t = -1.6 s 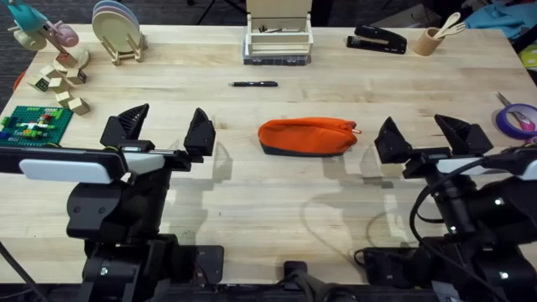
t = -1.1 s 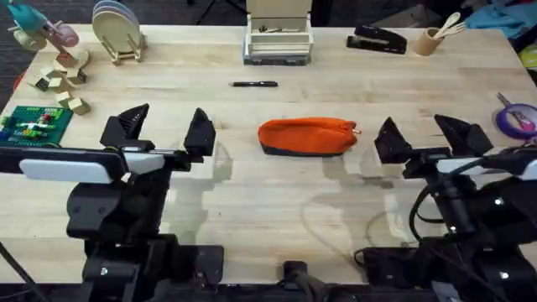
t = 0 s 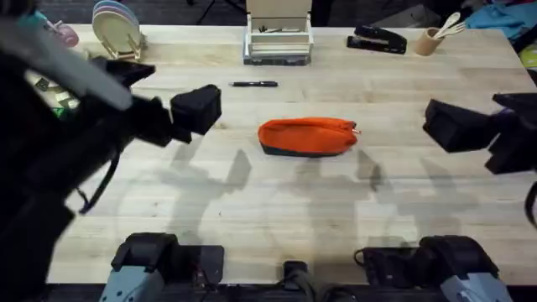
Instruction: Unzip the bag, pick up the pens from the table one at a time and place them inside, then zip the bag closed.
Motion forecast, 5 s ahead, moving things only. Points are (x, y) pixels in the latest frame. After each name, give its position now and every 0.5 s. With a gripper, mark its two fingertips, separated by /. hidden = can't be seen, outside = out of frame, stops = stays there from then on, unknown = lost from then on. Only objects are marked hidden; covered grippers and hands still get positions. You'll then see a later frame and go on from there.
robot's left gripper: (155, 66)/(209, 81) (197, 65)/(236, 91) (245, 84)/(262, 128) (252, 102)/(263, 140) (266, 109)/(275, 141) (275, 119)/(279, 135) (277, 126)/(277, 126) stops
robot's right gripper: (436, 96)/(498, 92) (444, 86)/(509, 81) (444, 86)/(509, 81) (444, 86)/(509, 81) (444, 86)/(509, 81) (444, 86)/(509, 81) (442, 90)/(506, 84) (400, 101)/(447, 99) (369, 111)/(403, 117) (351, 114)/(370, 131) (346, 112)/(364, 130)

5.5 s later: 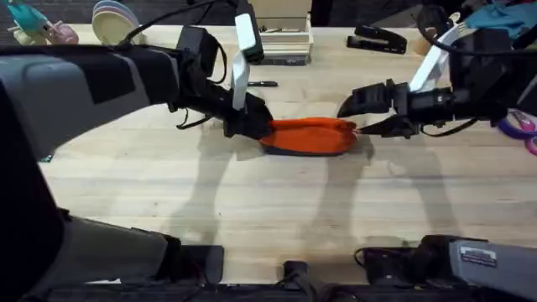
robot's right gripper: (339, 112)/(357, 127) (345, 119)/(349, 122) (347, 120)/(347, 120) (346, 110)/(346, 110) (332, 116)/(332, 116) (349, 101)/(386, 96) (380, 104)/(423, 113) (360, 120)/(404, 128) (313, 132)/(357, 133) (307, 138)/(350, 138) (304, 134)/(346, 135)

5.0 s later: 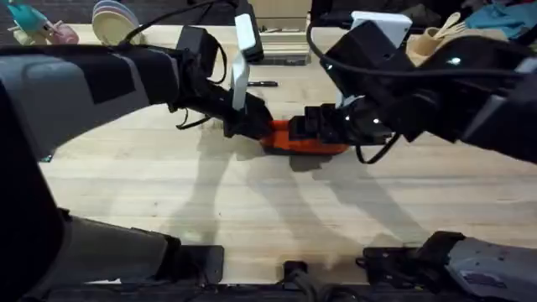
robot's left gripper: (277, 127)/(277, 127) (277, 126)/(277, 127) (277, 127)/(277, 127) (277, 127)/(277, 127) (277, 126)/(277, 126) (277, 127)/(277, 127) (277, 126)/(277, 127) (274, 112)/(281, 143) (274, 108)/(281, 141) (274, 101)/(281, 138) (274, 101)/(281, 138)
robot's right gripper: (304, 134)/(346, 135) (319, 129)/(340, 131) (329, 129)/(331, 129) (322, 125)/(323, 125) (279, 118)/(279, 118) (262, 115)/(289, 114) (281, 118)/(324, 97) (304, 112)/(345, 85) (333, 106)/(364, 75) (344, 112)/(365, 62) (344, 97)/(344, 97)

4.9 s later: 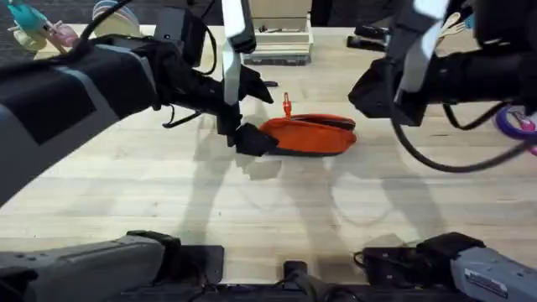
robot's left gripper: (274, 101)/(281, 138) (274, 101)/(281, 138) (274, 101)/(281, 138) (274, 101)/(281, 138) (274, 101)/(281, 138) (266, 92)/(276, 128) (245, 58)/(260, 96) (235, 62)/(252, 93) (243, 73)/(258, 99) (244, 76)/(258, 101) (251, 91)/(251, 91)
robot's right gripper: (348, 93)/(348, 93) (327, 112)/(327, 112) (321, 120)/(321, 120) (316, 129)/(316, 126) (316, 145)/(317, 111) (315, 138)/(320, 102) (319, 118)/(336, 82) (323, 114)/(344, 77) (322, 112)/(344, 80) (322, 112)/(345, 80) (324, 109)/(349, 77)

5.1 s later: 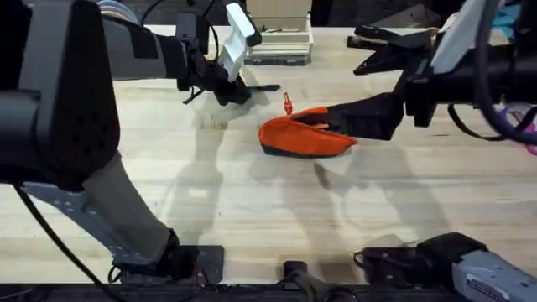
black pen: (256, 89) (256, 89) (256, 89) (256, 89) (256, 89) (256, 89) (256, 89) (256, 90) (259, 90) (272, 75) (320, 78)
robot's left gripper: (251, 91)/(251, 91) (251, 70)/(251, 70) (240, 48)/(258, 79) (239, 55)/(255, 85) (241, 51)/(258, 77) (244, 74)/(258, 96) (244, 77)/(259, 98) (251, 88)/(253, 91) (252, 93)/(252, 93) (263, 69)/(263, 69) (306, 67)/(306, 68)
robot's right gripper: (328, 104)/(353, 70) (329, 103)/(356, 67) (330, 104)/(356, 68) (330, 104)/(356, 68) (330, 104)/(356, 68) (330, 104)/(356, 68) (330, 104)/(356, 68) (330, 104)/(356, 68) (330, 104)/(356, 68) (348, 108)/(378, 61) (370, 125)/(405, 67)

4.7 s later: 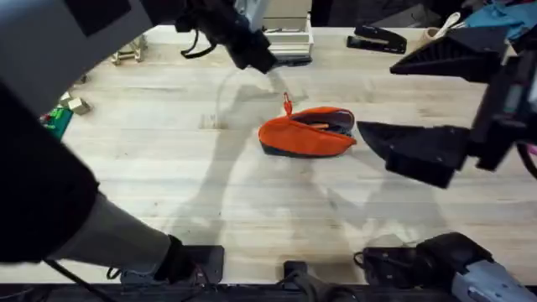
black pen: (284, 64) (344, 87) (340, 111) (335, 131) (327, 132) stops
robot's left gripper: (275, 61)/(275, 61) (329, 84)/(329, 84) (348, 116)/(348, 116) (328, 125)/(328, 125) (311, 115)/(324, 137) (310, 101)/(330, 133) (283, 75)/(305, 110) (258, 88)/(274, 123) (260, 99)/(269, 140) (235, 100)/(248, 140) (238, 103)/(249, 135)
robot's right gripper: (359, 118)/(391, 66) (372, 126)/(407, 67) (372, 126)/(407, 67) (372, 126)/(407, 67) (372, 126)/(407, 67) (372, 126)/(407, 67) (372, 126)/(408, 67) (372, 125)/(408, 67) (372, 125)/(409, 66) (374, 121)/(413, 64) (373, 120)/(412, 65)

